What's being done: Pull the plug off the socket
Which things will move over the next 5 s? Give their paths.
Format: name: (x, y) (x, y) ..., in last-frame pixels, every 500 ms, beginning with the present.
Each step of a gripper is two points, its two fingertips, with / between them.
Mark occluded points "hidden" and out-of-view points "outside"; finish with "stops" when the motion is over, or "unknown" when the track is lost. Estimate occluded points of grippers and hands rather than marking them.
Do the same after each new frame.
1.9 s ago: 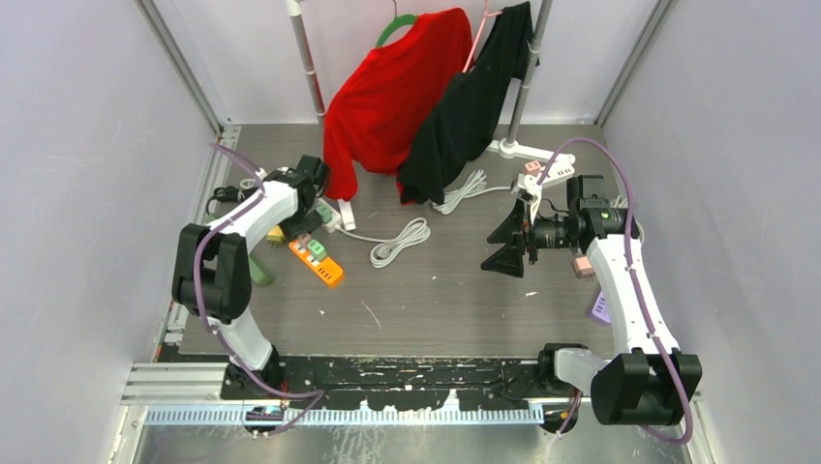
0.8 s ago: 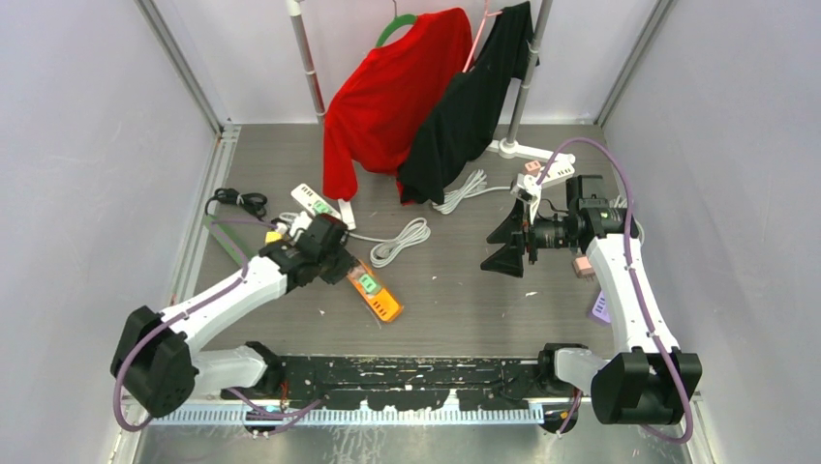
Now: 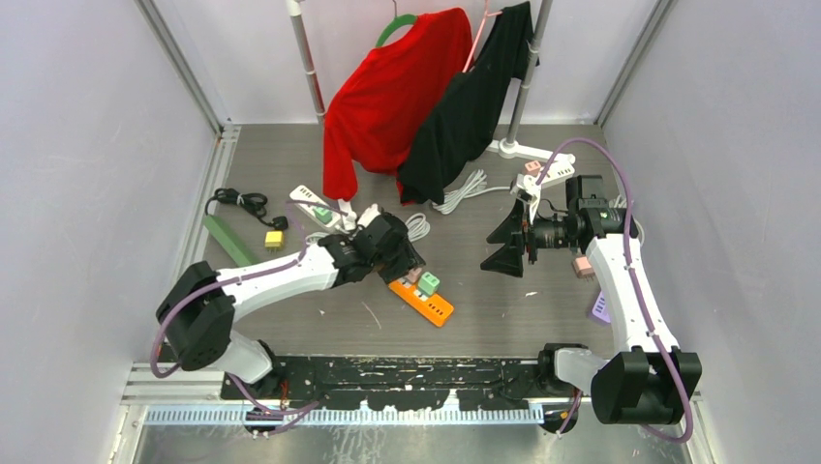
orange power strip: (422, 301) (421, 302) (421, 303) (423, 305) (427, 306) (430, 301) (433, 296) (450, 300) (457, 302) stops
green cube plug: (428, 283) (423, 289) (421, 291) (426, 292) (431, 291) (433, 287) (436, 283) (451, 288) (458, 291) stops
pink cube plug: (414, 274) (409, 281) hidden hidden hidden hidden (418, 279) (433, 289) (438, 293) stops
orange strip's coiled white cord: (331, 242) (330, 242) (331, 244) (332, 248) (333, 253) hidden hidden (351, 297) hidden (358, 295) (358, 295)
robot's left gripper: (408, 271)/(423, 262) (398, 261)/(410, 270) (391, 272)/(395, 294) (404, 272)/(404, 288) (408, 271)/(406, 288) (414, 272)/(411, 289) (416, 274)/(415, 282) (428, 284)/(430, 292) (424, 290)/(433, 313) (409, 284)/(423, 321) (417, 286)/(427, 317)
robot's right gripper: (481, 264)/(487, 239) (481, 263)/(486, 239) (481, 263)/(486, 240) (480, 264)/(485, 240) (480, 264)/(485, 241) (479, 265)/(484, 241) (479, 265)/(484, 241) (478, 280)/(483, 252) (478, 302)/(477, 265) (467, 305)/(463, 276) (460, 301)/(457, 281)

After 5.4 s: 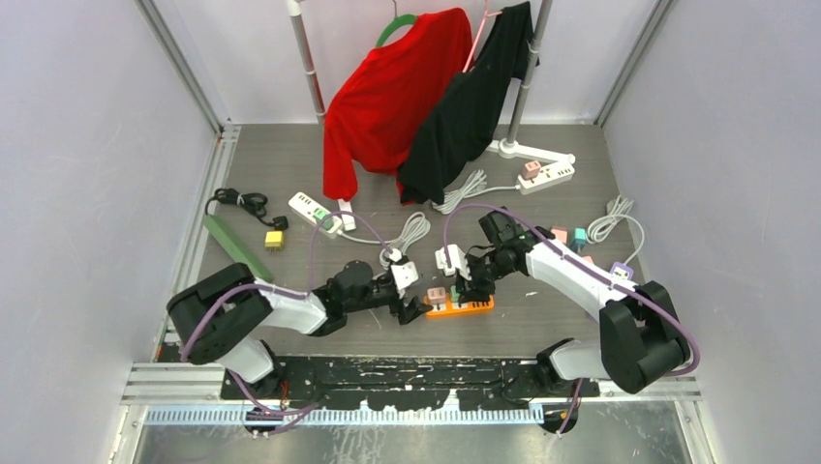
green cube plug: (458, 294) (458, 295) (458, 294) (458, 295) (459, 294) (460, 294) (460, 294) (460, 292) (460, 282) (457, 261) (449, 249)
robot's left gripper: (424, 278)/(434, 307) (437, 284)/(442, 301) (440, 291)/(442, 300) (441, 292)/(442, 301) (440, 290)/(442, 299) (440, 289)/(442, 298) (441, 292)/(443, 301) (441, 290)/(443, 299) (430, 283)/(439, 312) (409, 255)/(430, 283) (396, 243)/(428, 257)
robot's right gripper: (459, 301)/(456, 287) (458, 300)/(456, 288) (457, 299)/(455, 288) (458, 300)/(455, 290) (459, 297)/(457, 286) (459, 294)/(458, 283) (457, 299)/(455, 289) (463, 302)/(459, 291) (465, 282)/(464, 272) (454, 256)/(457, 251) (447, 242)/(450, 242)

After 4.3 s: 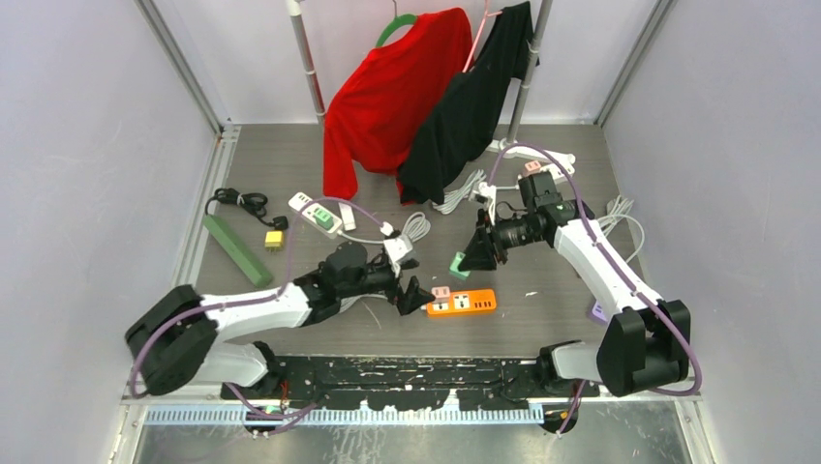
green cube plug: (459, 265) (451, 253) (446, 245) hidden hidden hidden hidden hidden hidden hidden hidden
robot's left gripper: (419, 265)/(435, 296) (396, 249)/(424, 265) (408, 243)/(443, 263) (426, 237)/(455, 257) (439, 243)/(453, 254) (407, 251)/(421, 259) (326, 262)/(340, 258) (295, 263)/(309, 255) (287, 274)/(299, 265) (279, 277)/(304, 258) (286, 263)/(313, 239)
robot's right gripper: (458, 266)/(460, 259) (448, 243)/(451, 243) (445, 242)/(448, 243) (445, 242)/(448, 243) (445, 241)/(448, 242) (444, 244)/(451, 246) (444, 247)/(452, 247) (444, 247)/(453, 248) (444, 247)/(453, 248) (444, 248)/(453, 248) (450, 256)/(460, 248)

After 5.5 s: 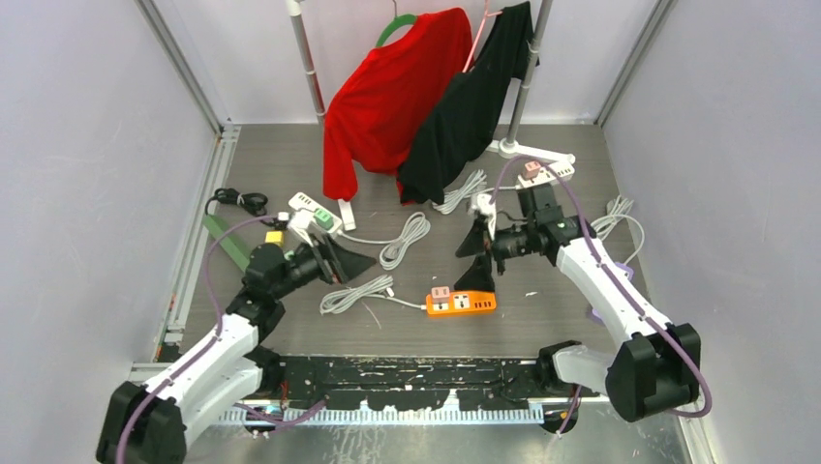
pink cube plug: (440, 295) (440, 295) (440, 295) (443, 299) (446, 300) (448, 301) (449, 301) (450, 300) (458, 297) (462, 289) (458, 268)
robot's left gripper: (360, 257)/(375, 259) (388, 279)/(408, 301) (382, 279)/(403, 303) (408, 292)/(420, 330) (432, 294)/(442, 330) (444, 294)/(452, 322) (447, 302)/(453, 321) (448, 301)/(454, 320) (448, 304)/(454, 323) (444, 299)/(451, 319) (431, 282)/(448, 306)
robot's right gripper: (454, 285)/(455, 255) (450, 311)/(446, 276) (441, 308)/(438, 289) (444, 304)/(442, 292) (450, 305)/(447, 294) (450, 307)/(447, 296) (453, 307)/(449, 296) (453, 303)/(451, 292) (450, 308)/(447, 297) (466, 294)/(463, 283) (458, 268)/(460, 261)

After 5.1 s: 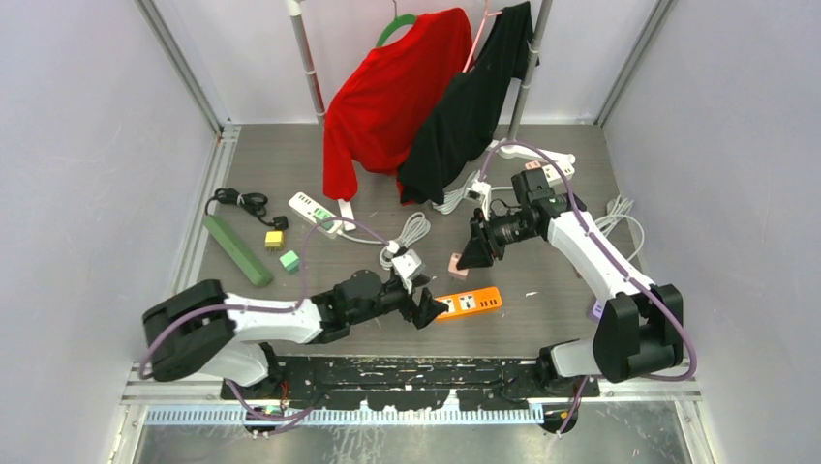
robot's left gripper: (430, 280)/(448, 304) (411, 271)/(437, 286) (419, 263)/(452, 270) (440, 257)/(461, 263) (440, 257)/(456, 262) (376, 265)/(393, 269) (296, 264)/(312, 259) (264, 265)/(278, 255) stops

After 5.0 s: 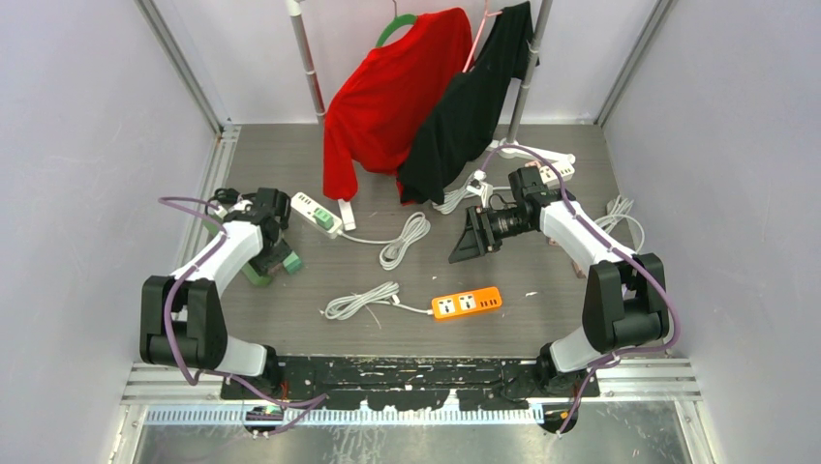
orange power strip: (467, 304) (467, 304) (467, 304) (467, 304) (467, 304) (471, 303) (474, 303) (498, 299) (520, 296) stops
orange strip's coiled white cord: (362, 301) (362, 301) (362, 301) (362, 301) (362, 302) (367, 306) (371, 310) (395, 316) (418, 319) stops
robot's left gripper: (264, 271)/(277, 261) (259, 272)/(282, 254) (277, 260)/(302, 240) (333, 255)/(350, 248) (355, 275)/(382, 291) (360, 278)/(386, 299) (384, 293)/(389, 297) (419, 300)/(421, 302) (428, 288)/(443, 298) (371, 261)/(398, 278) (348, 260)/(377, 274)
robot's right gripper: (449, 260)/(458, 256) (450, 260)/(459, 256) (452, 262)/(460, 257) (454, 265)/(461, 256) (455, 268)/(462, 258) (455, 269)/(462, 258) (456, 270)/(462, 259) (463, 279)/(466, 259) (474, 311)/(469, 276) (456, 325)/(442, 288) (431, 328)/(420, 294)

